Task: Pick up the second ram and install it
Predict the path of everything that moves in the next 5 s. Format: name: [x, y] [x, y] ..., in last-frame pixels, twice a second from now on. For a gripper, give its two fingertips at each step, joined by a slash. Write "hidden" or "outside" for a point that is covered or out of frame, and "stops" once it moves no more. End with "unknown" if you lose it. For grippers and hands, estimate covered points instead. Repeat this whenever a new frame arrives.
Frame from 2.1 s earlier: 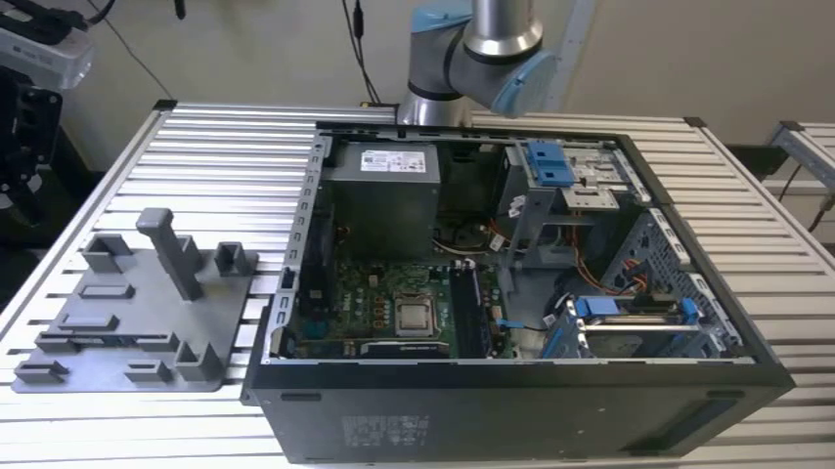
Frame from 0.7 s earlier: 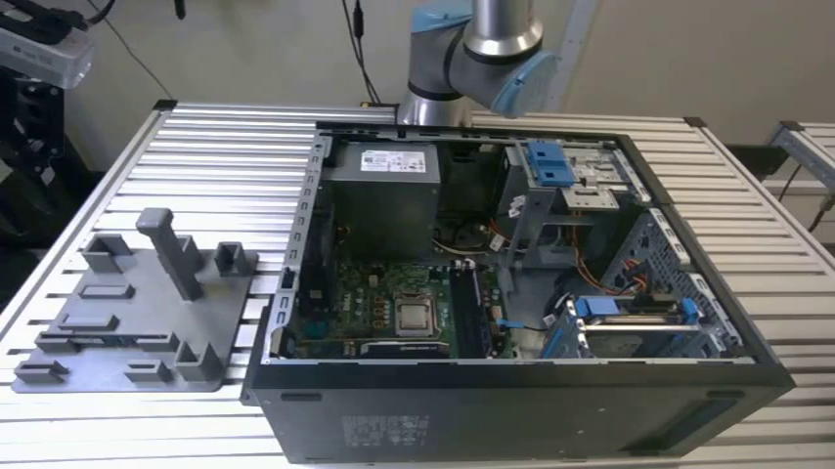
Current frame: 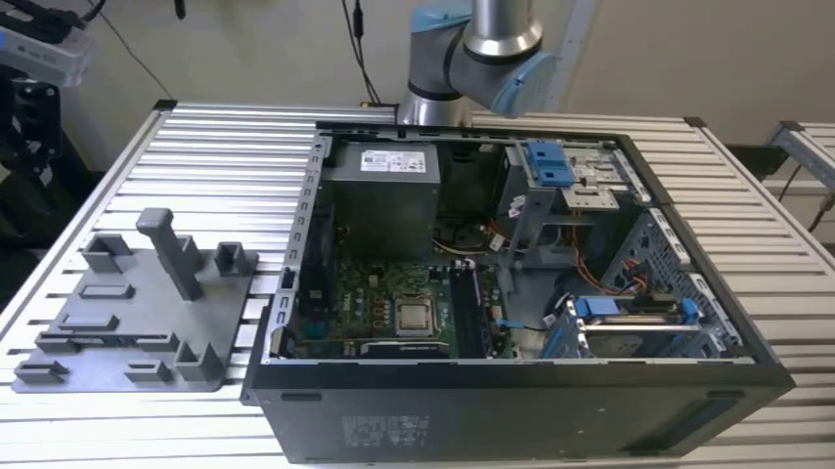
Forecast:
gripper: [46, 215]/[18, 236] [46, 215]/[18, 236] [47, 217]/[20, 238] [50, 220]/[23, 241] [52, 224]/[25, 245] [54, 227]/[28, 248] [55, 230]/[29, 251] [57, 232]/[31, 253] [59, 235]/[34, 255] stops

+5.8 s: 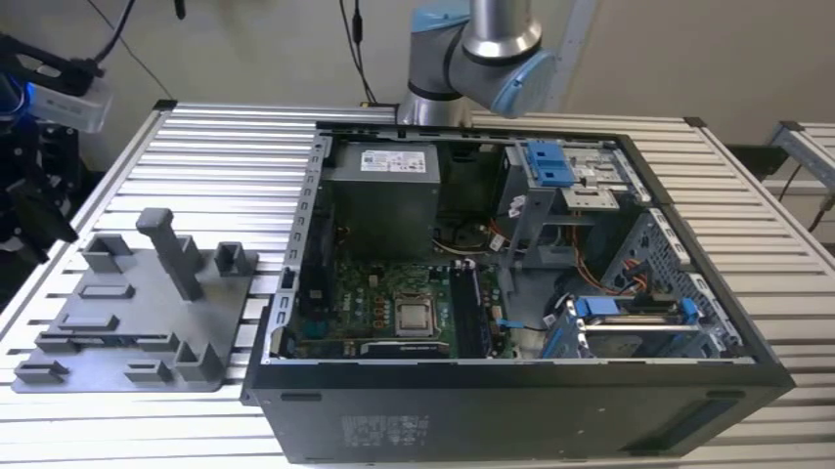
gripper: [65, 243]/[40, 264] [65, 244]/[41, 265] [66, 244]/[41, 265] [66, 245]/[42, 266] [68, 248]/[44, 269] [70, 250]/[46, 271] [72, 253]/[49, 274] stops

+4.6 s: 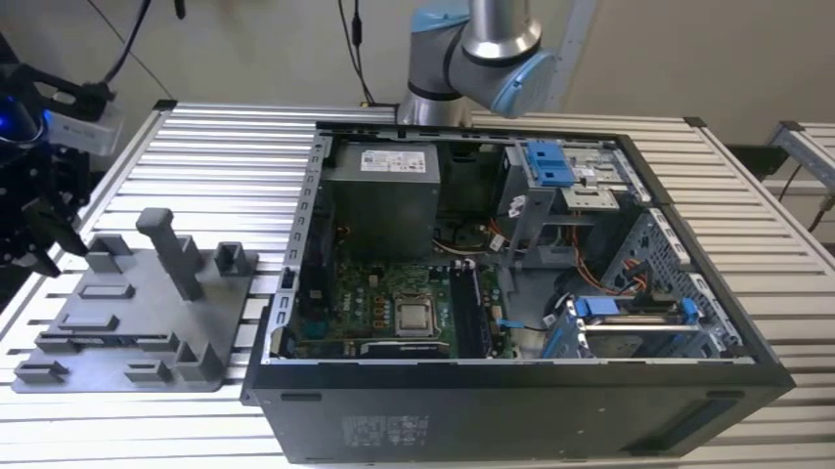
gripper: [75, 257]/[52, 277] [77, 258]/[53, 279] [78, 259]/[55, 280] [79, 261]/[56, 282] [81, 264]/[59, 284] [84, 268]/[62, 289] [87, 272]/[65, 293] [90, 276]/[68, 296] [92, 279]/[71, 300] [94, 282]/[73, 303] [96, 286]/[76, 306]

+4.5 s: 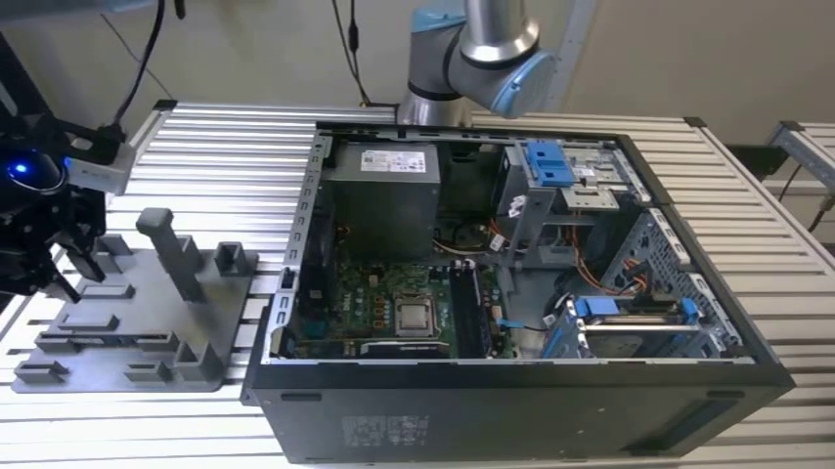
gripper: [94, 282]/[73, 303] [96, 286]/[76, 306] [100, 289]/[80, 310] [101, 290]/[83, 311] [100, 293]/[83, 314] [101, 298]/[84, 319] [101, 303]/[85, 324] [102, 308]/[86, 329] [103, 311]/[89, 332] [104, 315]/[91, 336] [105, 320]/[92, 341]

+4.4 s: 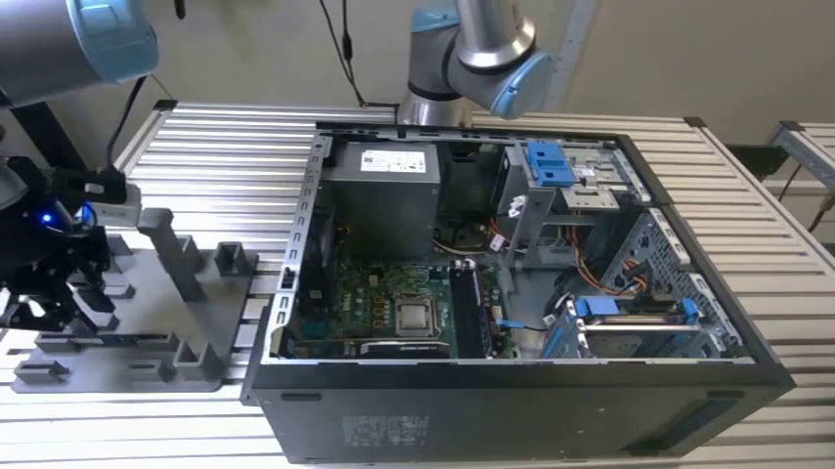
gripper: [104, 314]/[91, 335] [105, 319]/[92, 340] [105, 324]/[93, 346] [106, 327]/[95, 349] stops

